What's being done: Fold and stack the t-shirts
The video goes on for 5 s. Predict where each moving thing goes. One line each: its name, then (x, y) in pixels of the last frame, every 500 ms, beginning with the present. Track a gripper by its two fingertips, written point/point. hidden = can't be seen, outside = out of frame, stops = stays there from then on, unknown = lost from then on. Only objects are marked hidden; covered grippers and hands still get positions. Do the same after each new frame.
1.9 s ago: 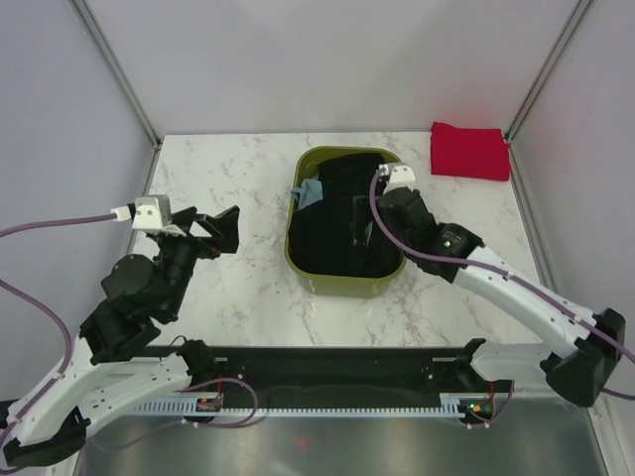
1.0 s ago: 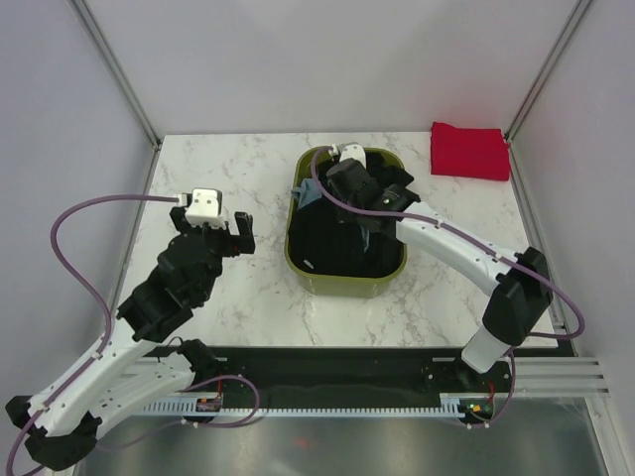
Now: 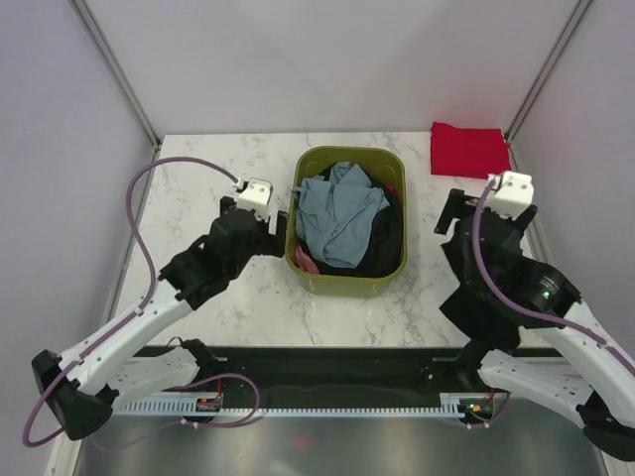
black t-shirt with blue star: (480, 288) (466, 293) (460, 296) (460, 296) (460, 296) (460, 296) (460, 296) (460, 296) (355, 187) (344, 247) (347, 268)
olive-green bin of clothes: (346, 221) (339, 225) (321, 221) (268, 173) (217, 135) (222, 138) (228, 141) stops
robot's left gripper: (249, 219)/(284, 228) (288, 227)/(291, 227) (276, 247)/(277, 246) (258, 215)/(258, 214) (226, 170)/(226, 169) (246, 163)/(248, 151) (257, 157)/(274, 131) (208, 158)/(238, 143) (205, 198)/(236, 188) (202, 202)/(234, 193) (212, 226)/(243, 219)
robot's right gripper: (451, 202)/(496, 212) (427, 233)/(468, 239) (425, 242)/(464, 248) (422, 246)/(460, 250) (418, 248)/(456, 252) (414, 251)/(453, 254) (408, 251)/(446, 253) (412, 271)/(433, 272) (367, 177)/(367, 177) (407, 269)/(444, 273) (396, 257)/(425, 261)

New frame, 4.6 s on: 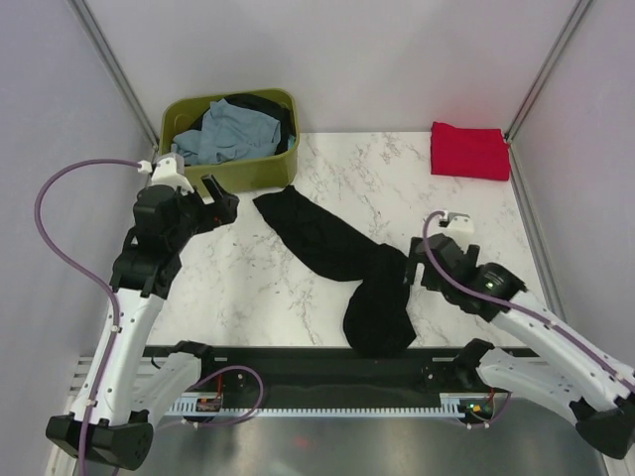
robot's left gripper: (204, 206)/(236, 198) (213, 228)/(244, 220) (216, 228)/(245, 221) (217, 228)/(247, 222) (218, 228)/(247, 222) (244, 230)/(272, 227) (287, 192)/(314, 196) (306, 196)/(328, 208) (302, 203)/(321, 217) (308, 212)/(315, 217) (308, 211)/(308, 211)
robot's right gripper: (410, 269)/(447, 274) (384, 282)/(411, 283) (352, 296)/(377, 291) (355, 303)/(375, 298) (376, 294)/(376, 294) (442, 251)/(442, 251) (441, 258)/(441, 258) (437, 258)/(437, 258) stops

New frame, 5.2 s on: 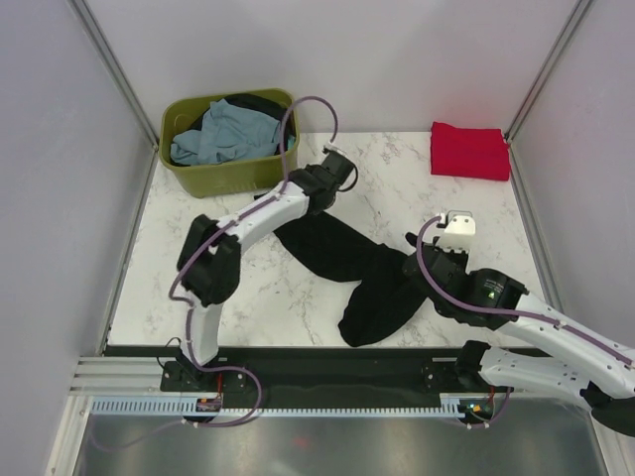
black t-shirt with blue star: (352, 265) (352, 255) (349, 250) (338, 258) (335, 263) stops
olive-green bin of clothes: (230, 143) (230, 143) (230, 143) (230, 143) (230, 143) (230, 143) (222, 143) (188, 144) (175, 148) stops
robot's left gripper: (302, 198)/(302, 198) (203, 158)/(203, 158) (151, 153)/(151, 153) (230, 160)/(230, 160) (214, 190)/(244, 188) (240, 197)/(265, 193) (326, 153)/(349, 153) (258, 156)/(281, 151) (234, 187)/(258, 181) (244, 228)/(268, 224) (258, 222)/(258, 222)
robot's right gripper: (436, 258)/(436, 258) (495, 205)/(495, 205) (603, 161)/(603, 161) (472, 101)/(472, 101) (416, 168)/(445, 166) (378, 194)/(400, 197) (389, 217)/(413, 220) (392, 224)/(417, 226) (392, 234)/(416, 235) (393, 242)/(417, 243) (393, 245)/(417, 246)

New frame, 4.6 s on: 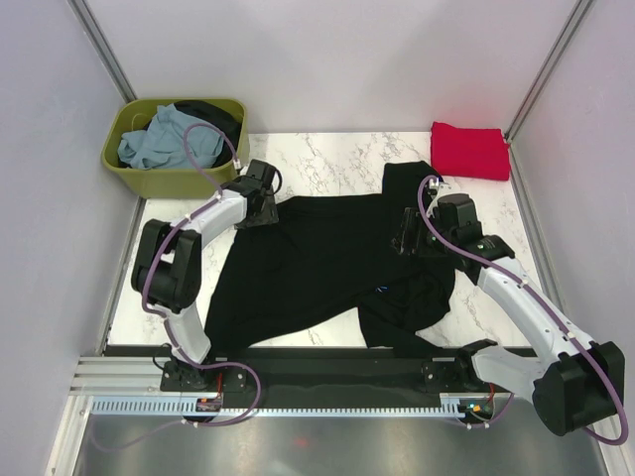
black t-shirt with blue star: (335, 263) (335, 263) (333, 255) (332, 253) (332, 252) (332, 249) (334, 248) (334, 248) (334, 247) (338, 231) (342, 210)
robot's left gripper: (246, 225)/(268, 222) (257, 216)/(257, 216) (246, 144)/(262, 138) (235, 174)/(259, 166) (239, 260)/(261, 254) (245, 271)/(265, 263) (244, 276)/(265, 268) (242, 268)/(263, 260) (245, 281)/(266, 273) (247, 239)/(264, 230) (234, 217)/(255, 206)
robot's right gripper: (393, 243)/(417, 244) (393, 245)/(417, 246) (394, 248)/(418, 250) (392, 206)/(418, 210) (381, 183)/(403, 187) (360, 166)/(383, 170) (361, 164)/(386, 166) (392, 153)/(420, 157) (387, 275)/(415, 278) (388, 217)/(414, 222) (404, 184)/(434, 189)

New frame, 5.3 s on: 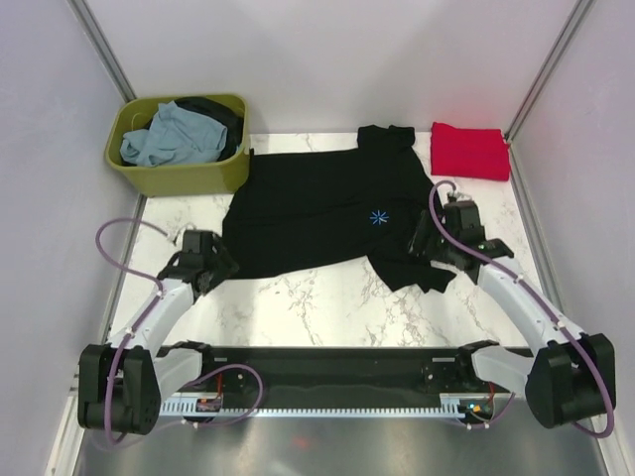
black t-shirt with blue star: (342, 210) (342, 210) (342, 210) (342, 210) (342, 210) (343, 208) (355, 202) (403, 232) (376, 281) (339, 292) (335, 289)
robot's left gripper: (216, 279)/(235, 265) (216, 280)/(231, 265) (224, 271)/(224, 271) (227, 269)/(227, 269) (227, 270)/(227, 270) (228, 270)/(228, 270) (225, 225)/(225, 225) (135, 179)/(135, 179) (168, 133)/(168, 133) (201, 208)/(218, 198) (210, 213)/(227, 205)
robot's right gripper: (409, 244)/(437, 253) (403, 255)/(430, 263) (414, 257)/(441, 269) (438, 269)/(456, 288) (436, 265)/(450, 279) (444, 268)/(444, 268) (504, 190)/(504, 190) outside outside (407, 136)/(438, 139) (403, 158)/(433, 165)

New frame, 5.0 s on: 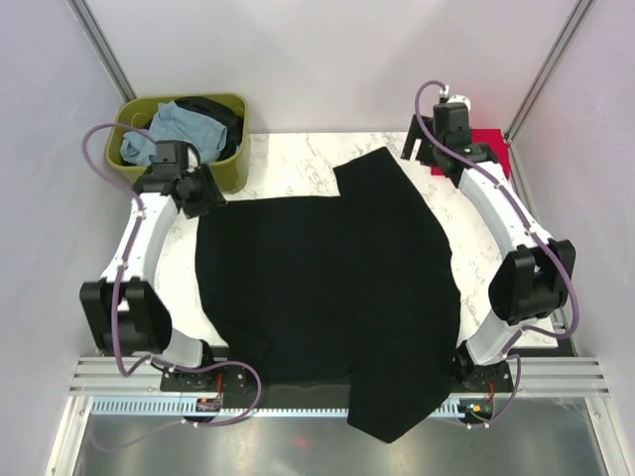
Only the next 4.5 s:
black t-shirt with blue star: (335, 289) (335, 289) (347, 268) (352, 261) (355, 258) (357, 256) (357, 256) (357, 256) (354, 256) (351, 258)
robot's left gripper: (207, 210)/(224, 202) (231, 237)/(245, 231) (247, 223)/(257, 219) (250, 223)/(263, 220) (268, 251)/(279, 252) (296, 296)/(304, 298) (290, 318)/(298, 321) (287, 320)/(287, 320) (252, 309)/(252, 309) (238, 306)/(238, 306)
robot's right gripper: (407, 152)/(438, 159) (392, 214)/(419, 220) (409, 178)/(433, 189) (407, 166)/(432, 176) (423, 175)/(453, 186) (409, 214)/(438, 224) (409, 213)/(439, 222) (409, 213)/(438, 222) (409, 213)/(438, 222) (401, 229)/(430, 236)

